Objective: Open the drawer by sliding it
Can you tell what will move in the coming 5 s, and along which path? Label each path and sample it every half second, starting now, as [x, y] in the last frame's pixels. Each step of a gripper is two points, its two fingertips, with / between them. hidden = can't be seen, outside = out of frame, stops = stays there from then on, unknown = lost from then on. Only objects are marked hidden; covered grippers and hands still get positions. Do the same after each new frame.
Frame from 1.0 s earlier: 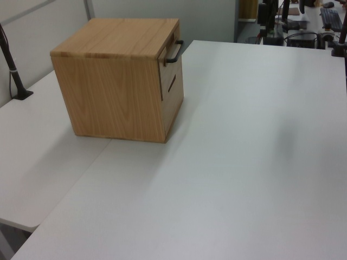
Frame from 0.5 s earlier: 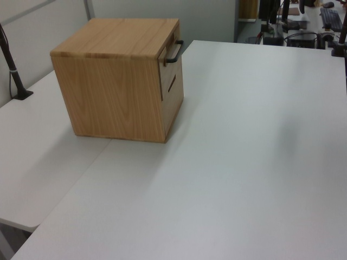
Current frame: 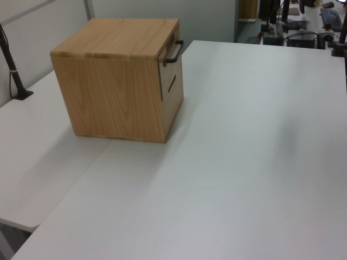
wooden drawer with black handle: [140, 61] [140, 61] [140, 61] [140, 61] [140, 61] [140, 61] [150, 62] [173, 62] [191, 63] [200, 63] [202, 64]
gripper: [272, 24]/[264, 32] [272, 25]/[264, 33] [248, 29]/[227, 28] [211, 45]/[192, 35] [188, 60]/[176, 53] [180, 55]/[177, 53] [191, 56]/[188, 53] [218, 56]/[215, 54] [240, 55]/[236, 53] [250, 57]/[246, 55] [266, 53]/[245, 47]

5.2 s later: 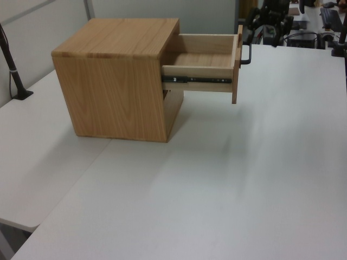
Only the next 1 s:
gripper: [274, 46]/[251, 43] [276, 23]/[268, 34] [273, 25]/[268, 37]

